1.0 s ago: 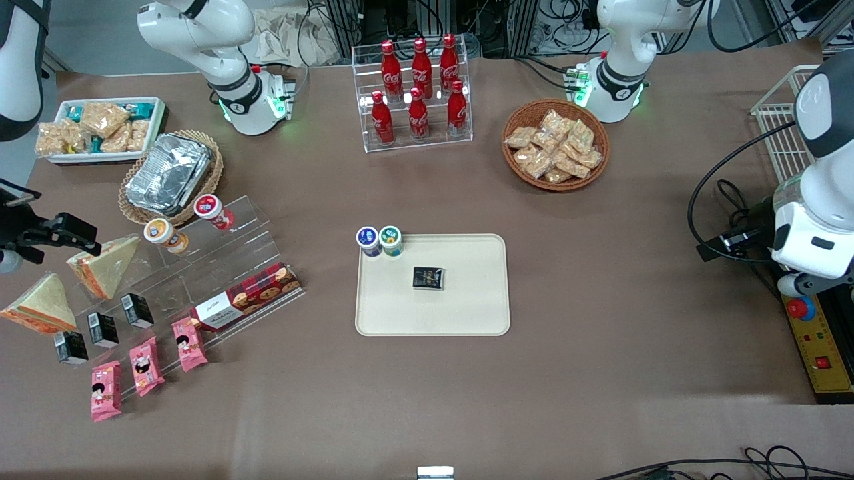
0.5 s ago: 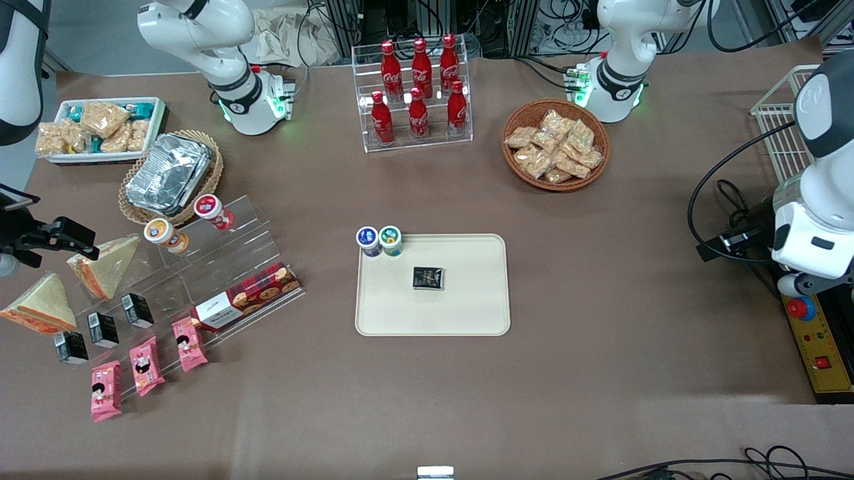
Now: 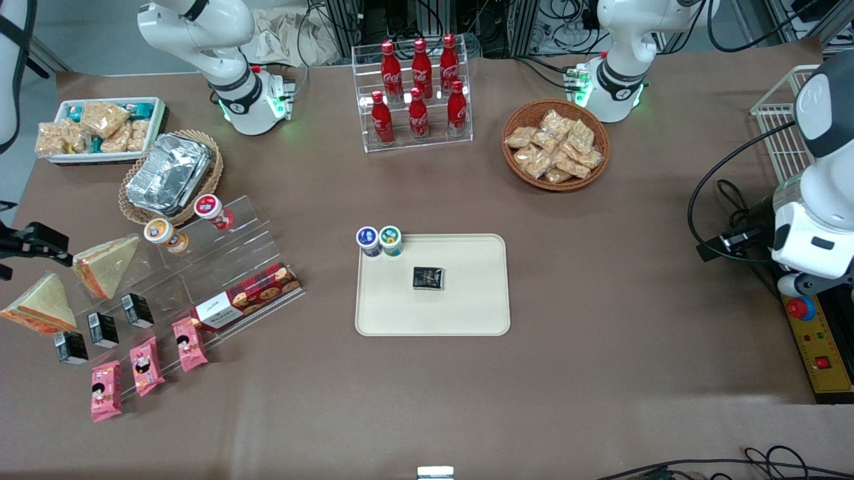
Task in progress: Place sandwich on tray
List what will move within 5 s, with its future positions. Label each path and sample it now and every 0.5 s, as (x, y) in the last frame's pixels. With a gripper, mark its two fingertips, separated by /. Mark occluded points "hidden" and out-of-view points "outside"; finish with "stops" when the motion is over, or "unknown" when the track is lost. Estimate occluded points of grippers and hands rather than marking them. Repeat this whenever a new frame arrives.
wrapped triangular sandwich: (41, 308) (41, 308) (41, 308) (41, 308) (41, 308) (40, 308) (37, 305) (53, 294) (129, 276) (212, 274) (313, 292)
gripper: (14, 275)/(69, 263) outside/(39, 266) outside/(30, 288) outside/(40, 307) (12, 325)/(55, 309) (23, 320)/(55, 304) (23, 315)/(39, 307) (45, 298)/(56, 294) (128, 281)/(140, 279) (208, 274)/(218, 272) (308, 290)/(316, 285)

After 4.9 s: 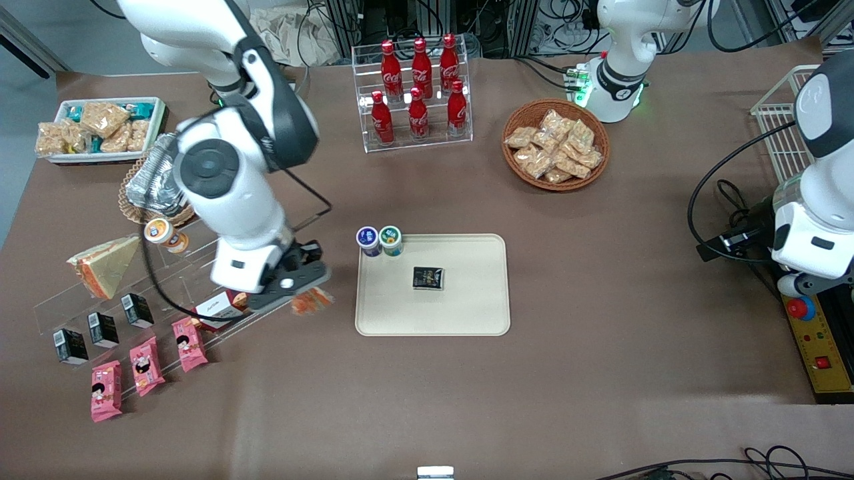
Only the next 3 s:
wrapped triangular sandwich: (303, 291) (365, 297) (410, 295) (422, 305) (431, 314) stops
gripper: (295, 287)/(304, 282) (370, 301)/(375, 294) (418, 300)/(420, 293) (438, 305)/(438, 299) (438, 319)/(439, 297) (406, 330)/(417, 292) (234, 319)/(271, 281)

